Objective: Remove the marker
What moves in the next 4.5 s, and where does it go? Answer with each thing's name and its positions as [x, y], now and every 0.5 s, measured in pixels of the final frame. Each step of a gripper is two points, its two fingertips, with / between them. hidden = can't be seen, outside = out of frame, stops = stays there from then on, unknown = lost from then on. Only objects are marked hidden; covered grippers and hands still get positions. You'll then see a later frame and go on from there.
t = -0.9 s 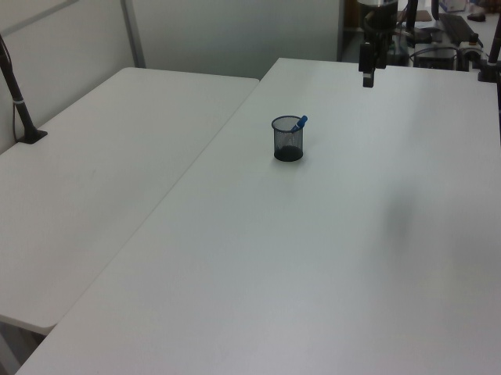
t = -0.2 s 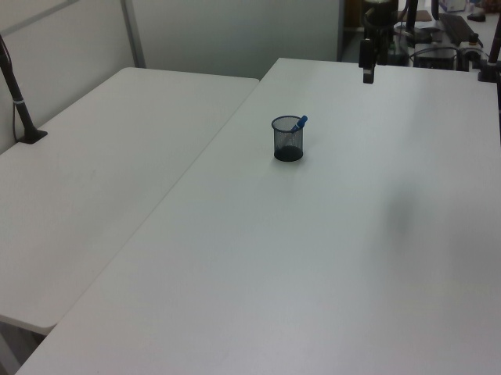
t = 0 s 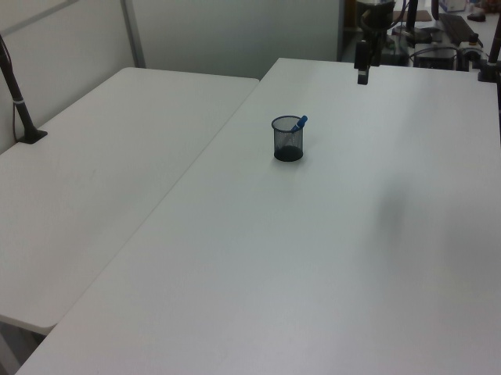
blue and white marker: [293, 133] [293, 133] [293, 133] [293, 133] [293, 133] [291, 132] [288, 104] [325, 115] [347, 151] [340, 168]
gripper: [374, 66]/[363, 83] [334, 85]/[322, 101] [313, 105]/[303, 115] [306, 114]/[298, 122] [303, 119]/[297, 125] [301, 122]/[298, 124] [300, 86]/[297, 88] [333, 97]/[331, 100] [352, 138]/[352, 141] [349, 149]/[348, 152]

